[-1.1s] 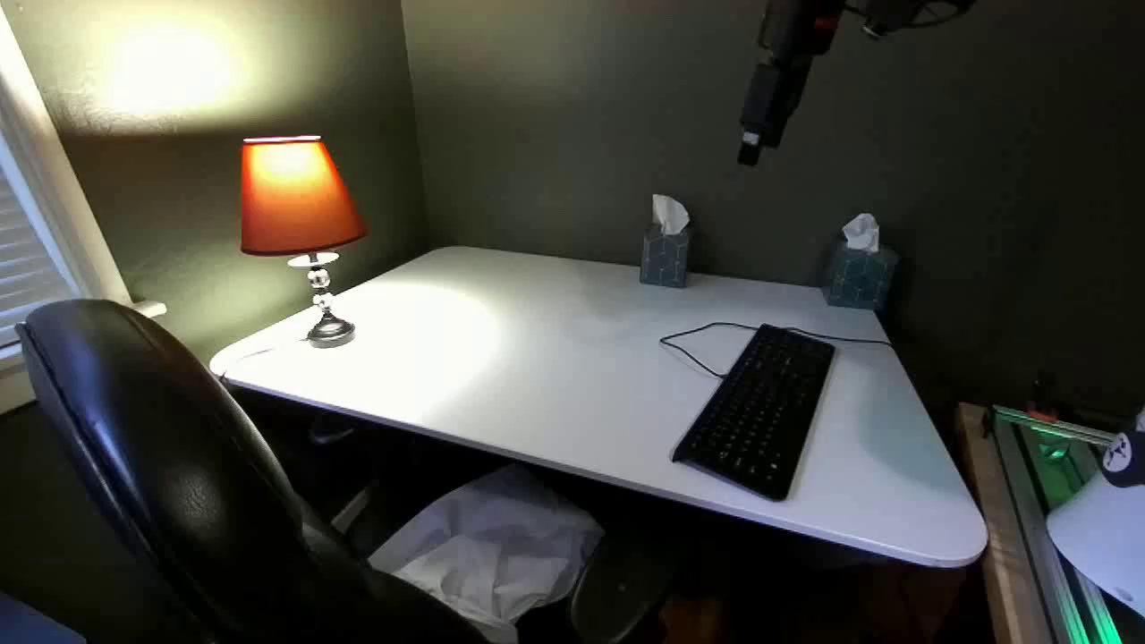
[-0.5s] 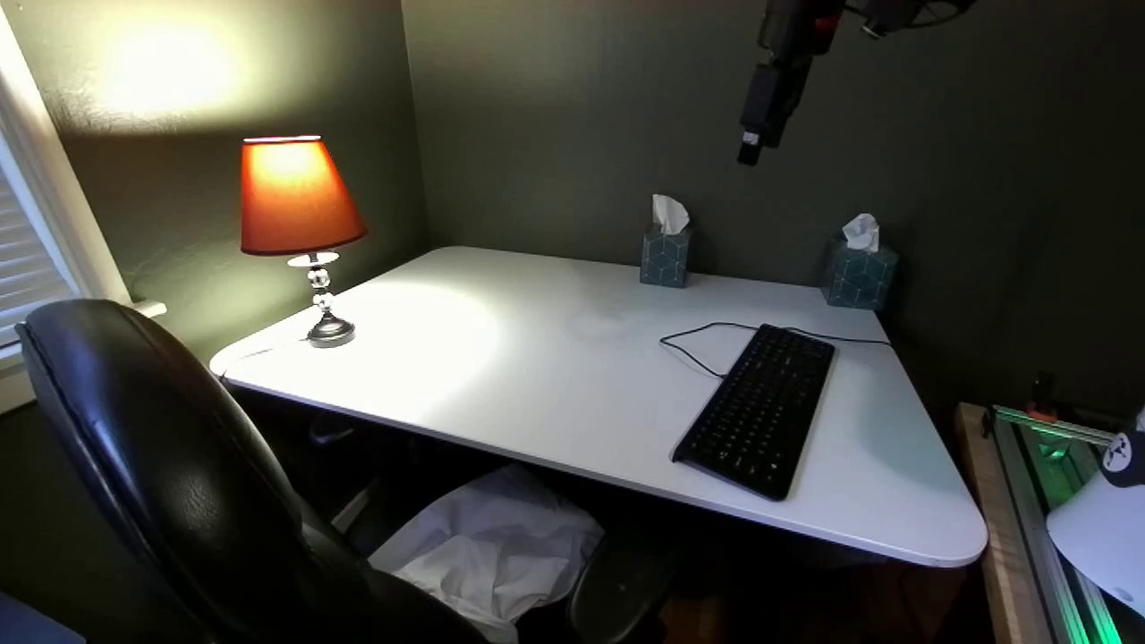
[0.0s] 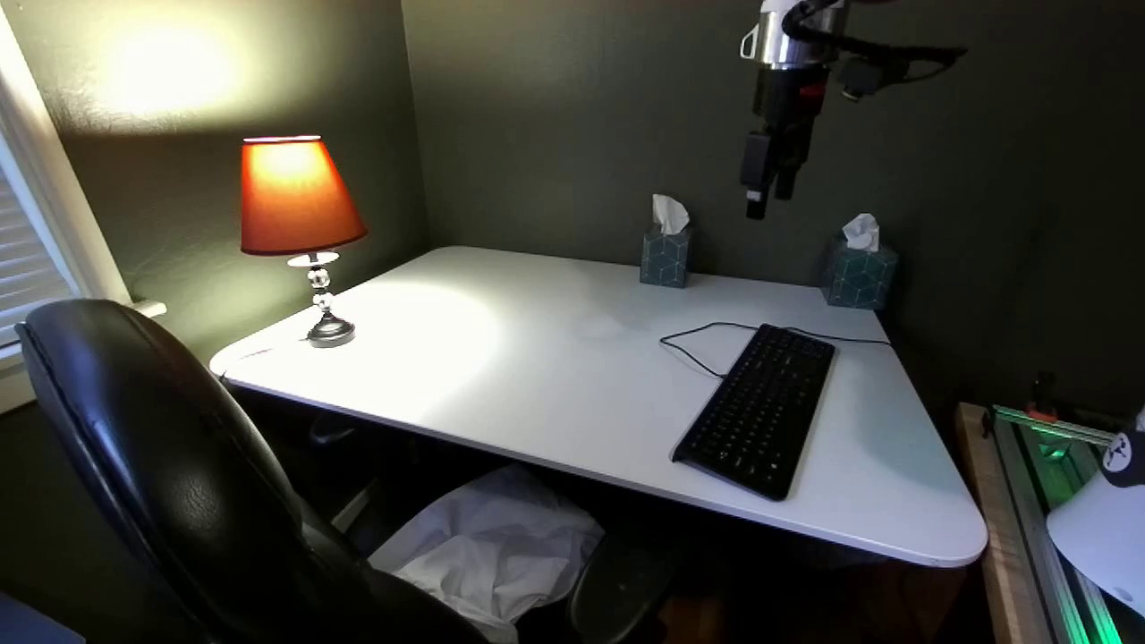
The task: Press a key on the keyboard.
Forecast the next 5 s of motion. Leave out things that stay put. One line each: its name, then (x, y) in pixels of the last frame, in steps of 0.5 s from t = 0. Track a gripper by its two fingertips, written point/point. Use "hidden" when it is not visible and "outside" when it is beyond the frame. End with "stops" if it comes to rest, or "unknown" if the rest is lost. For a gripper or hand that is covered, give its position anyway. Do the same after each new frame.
gripper: (782, 199)/(757, 218) (803, 272)/(767, 288) (808, 299)/(761, 305) (827, 306)/(773, 310) (817, 319)/(790, 321) (804, 338)/(803, 338) (811, 352)/(811, 352) (822, 363)/(821, 363) (820, 368)/(820, 368) (814, 368)/(814, 368) (810, 372)/(810, 372)

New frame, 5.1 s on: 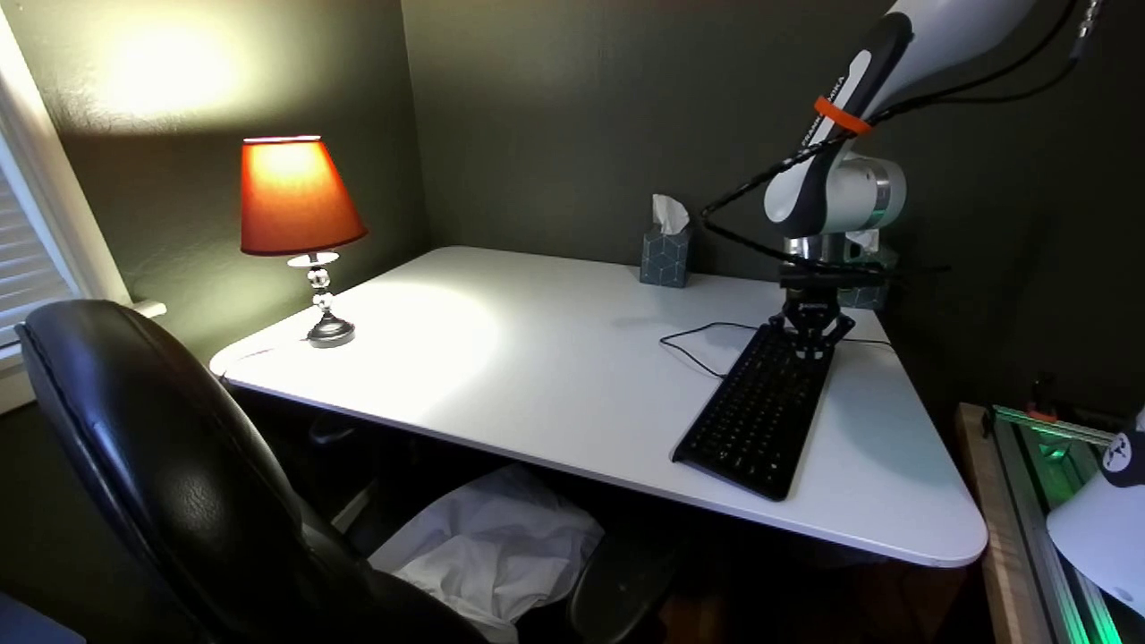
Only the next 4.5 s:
gripper: (810, 372)/(809, 372) (808, 372)/(807, 372) (807, 372)/(806, 372) (807, 371)/(806, 371) (808, 368)/(808, 368) (813, 367)/(802, 366) (834, 352)/(791, 351) (852, 328)/(797, 331) (863, 305)/(808, 309) (874, 269)/(819, 269)

